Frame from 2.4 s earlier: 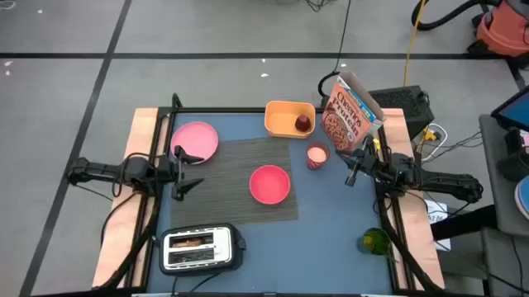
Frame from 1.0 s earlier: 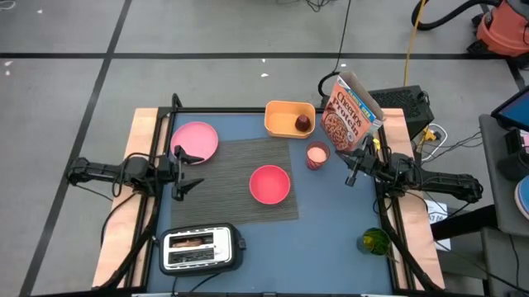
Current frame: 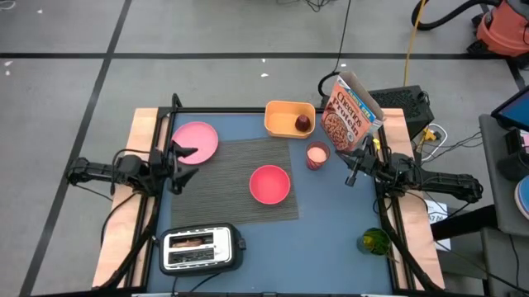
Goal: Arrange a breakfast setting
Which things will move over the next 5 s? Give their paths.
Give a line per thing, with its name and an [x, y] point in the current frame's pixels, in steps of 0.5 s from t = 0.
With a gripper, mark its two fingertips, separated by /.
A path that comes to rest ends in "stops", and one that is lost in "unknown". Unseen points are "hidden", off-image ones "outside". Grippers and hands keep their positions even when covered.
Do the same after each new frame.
robot's left gripper: [199, 150]/[200, 168] [195, 143]/[198, 160] [195, 143]/[198, 161] [186, 136]/[186, 152] [195, 125]/[203, 142] [204, 114]/[218, 131] [194, 143]/[205, 157] [197, 150]/[206, 165] [201, 152]/[207, 161] [203, 155]/[205, 159] [207, 165]/[207, 165]

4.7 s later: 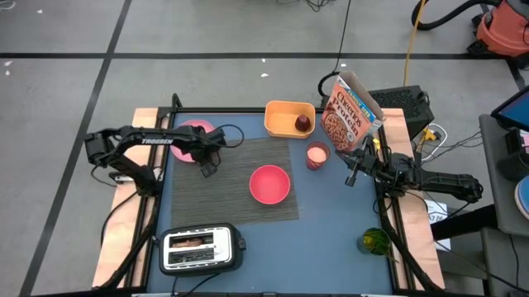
pink plate: [193, 141] [198, 153] [201, 171] [215, 180] [218, 182] stops
robot's left gripper: [205, 160]/[205, 161] [209, 173]/[209, 173] [211, 193]/[211, 193] [223, 203]/[223, 203] [222, 205]/[223, 208] [224, 204]/[226, 210] [225, 202]/[227, 208] [225, 201]/[227, 207] [228, 201]/[229, 207] stops
robot's right gripper: [334, 153]/[335, 153] [334, 153]/[335, 153] [334, 153]/[335, 153] [334, 153]/[335, 153] [334, 153]/[335, 153] [334, 153]/[334, 153] [332, 161]/[333, 156] [332, 172]/[331, 161] [346, 166]/[343, 155] [372, 150]/[371, 135] [371, 120]/[380, 110]

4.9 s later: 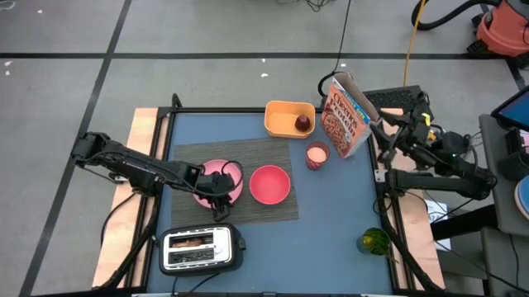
Cheerios cereal box: [350, 115] [350, 115] [350, 115] [350, 115] [349, 115] [348, 116] [348, 116] [348, 116] [347, 116] [343, 116] [336, 118]
robot's left gripper: [232, 201]/[233, 207] [232, 198]/[234, 205] [232, 198]/[234, 204] [232, 198]/[234, 204] [232, 198]/[234, 204] [232, 198]/[234, 204] [233, 198]/[234, 204] [236, 199]/[238, 205] [239, 196]/[241, 202] stops
robot's right gripper: [371, 122]/[379, 111] [368, 123]/[378, 112] [365, 126]/[379, 110] [365, 125]/[382, 108] [357, 129]/[375, 114] [351, 134]/[368, 121] [343, 144]/[359, 131] [343, 145]/[358, 132] [343, 144]/[358, 133] [346, 141]/[355, 134] [349, 135]/[352, 132]

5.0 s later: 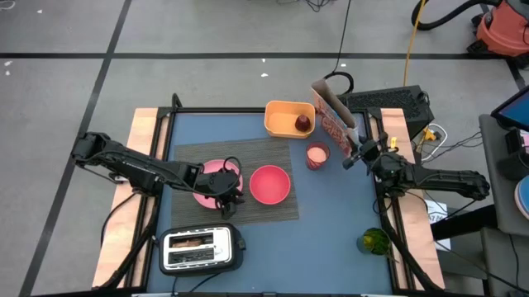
Cheerios cereal box: [336, 118] [340, 111] [347, 102] [347, 105] [349, 112] [350, 115] [345, 117] [341, 119] [338, 121] [327, 122] [310, 121]
robot's left gripper: [243, 196]/[245, 202] [243, 196]/[245, 202] [253, 187]/[254, 194] [260, 171]/[262, 178] [265, 151]/[267, 158] [264, 140]/[266, 147] [264, 139]/[267, 147] [263, 138]/[267, 148] [262, 135]/[269, 152] [268, 139]/[275, 159] [269, 137]/[274, 159]
robot's right gripper: [349, 135]/[352, 132] [354, 127]/[354, 127] [364, 119]/[364, 119] [362, 123]/[362, 123] [359, 131]/[359, 131] [361, 134]/[361, 134] [354, 134]/[354, 134] [352, 135]/[352, 135] [351, 135]/[351, 135] [337, 135]/[337, 135] [324, 131]/[324, 131]

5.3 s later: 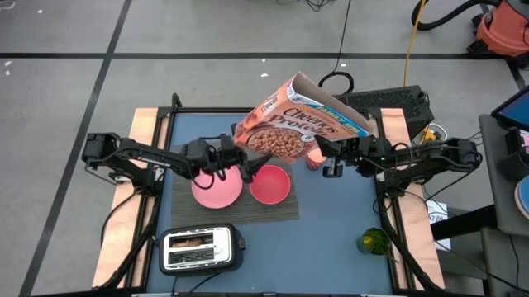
Cheerios cereal box: [300, 120] [299, 120] [298, 121] [298, 121] [282, 123] [267, 124] [252, 133] [238, 154] [231, 164] stops
robot's left gripper: [267, 133]/[273, 156] [265, 130]/[271, 153] [266, 133]/[270, 150] [266, 134]/[270, 148] [263, 131]/[267, 145] [241, 126]/[245, 141] [216, 136]/[219, 150] [207, 152]/[209, 165] [199, 161]/[201, 173] stops
robot's right gripper: [318, 133]/[318, 133] [314, 134]/[314, 134] [313, 135]/[313, 135] [312, 136]/[312, 133] [310, 141]/[312, 128] [327, 146]/[329, 133] [335, 142]/[338, 131] stops

